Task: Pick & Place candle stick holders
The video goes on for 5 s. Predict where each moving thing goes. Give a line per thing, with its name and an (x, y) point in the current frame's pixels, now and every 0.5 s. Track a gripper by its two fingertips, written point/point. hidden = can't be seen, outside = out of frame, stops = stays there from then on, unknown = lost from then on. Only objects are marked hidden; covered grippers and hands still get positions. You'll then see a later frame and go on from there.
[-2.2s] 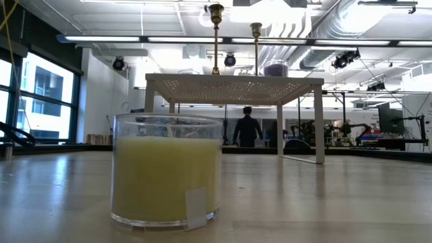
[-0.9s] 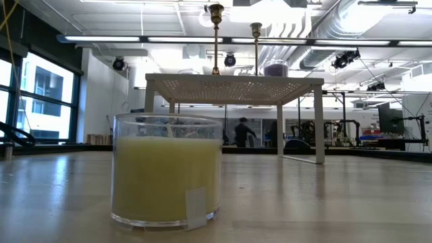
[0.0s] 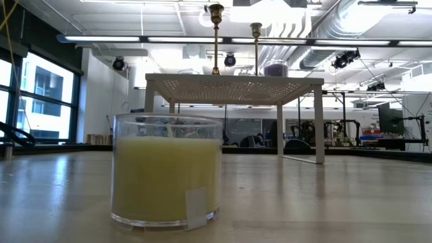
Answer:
brass candlestick holder: hidden hidden hidden (45, 14) hidden hidden (190, 9) (186, 19) (165, 37) (167, 39) (172, 39)
robot's left gripper: outside outside outside outside outside outside outside outside (170, 3)/outside (171, 7)/(175, 1) (175, 5)/outside

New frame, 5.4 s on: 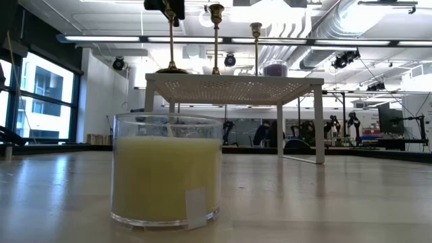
robot's left gripper: (179, 12)/(183, 6) (180, 14)/(185, 8) (178, 18)/(186, 9) (178, 18)/(186, 10) (178, 17)/(186, 7) (171, 15)/(179, 5) (168, 2)/outside outside outside outside outside

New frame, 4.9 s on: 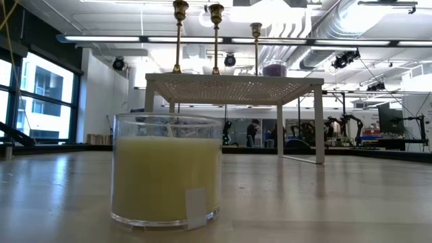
robot's left gripper: outside outside outside outside (135, 30)/outside (179, 15)/outside (140, 27)/outside (90, 74)/(97, 38) (121, 72)/(140, 44) (158, 73)/(202, 50) (151, 125)/(186, 143)

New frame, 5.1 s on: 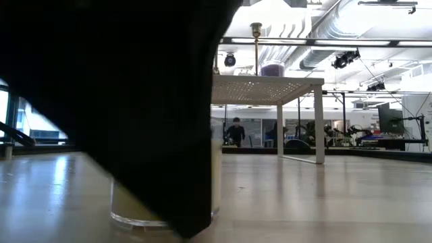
robot's left gripper: (155, 132)/(192, 155) (177, 151)/(213, 167) (182, 142)/(215, 150) outside outside outside outside outside outside outside outside

